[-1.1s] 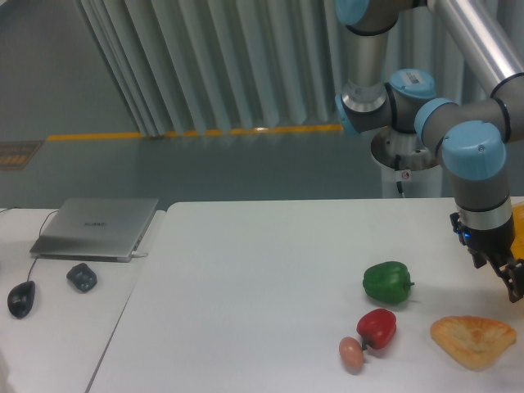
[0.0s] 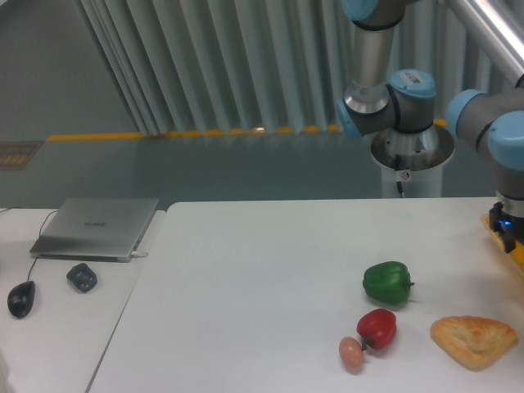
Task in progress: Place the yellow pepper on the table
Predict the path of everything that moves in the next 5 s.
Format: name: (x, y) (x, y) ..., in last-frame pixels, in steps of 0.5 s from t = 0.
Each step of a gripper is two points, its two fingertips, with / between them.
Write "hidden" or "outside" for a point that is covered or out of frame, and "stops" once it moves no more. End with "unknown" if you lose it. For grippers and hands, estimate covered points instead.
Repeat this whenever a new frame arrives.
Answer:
gripper: outside/(513, 249) outside outside outside outside outside outside outside outside outside outside

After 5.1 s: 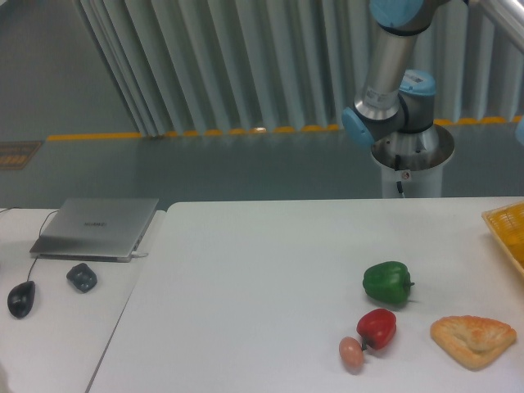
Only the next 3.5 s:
yellow bell pepper: hidden hidden hidden hidden hidden (472, 282) (449, 300) (444, 306)
gripper: outside outside outside outside outside/(514, 254) (479, 286)/(457, 277) (454, 307)/(432, 299) (471, 309)/(429, 294)

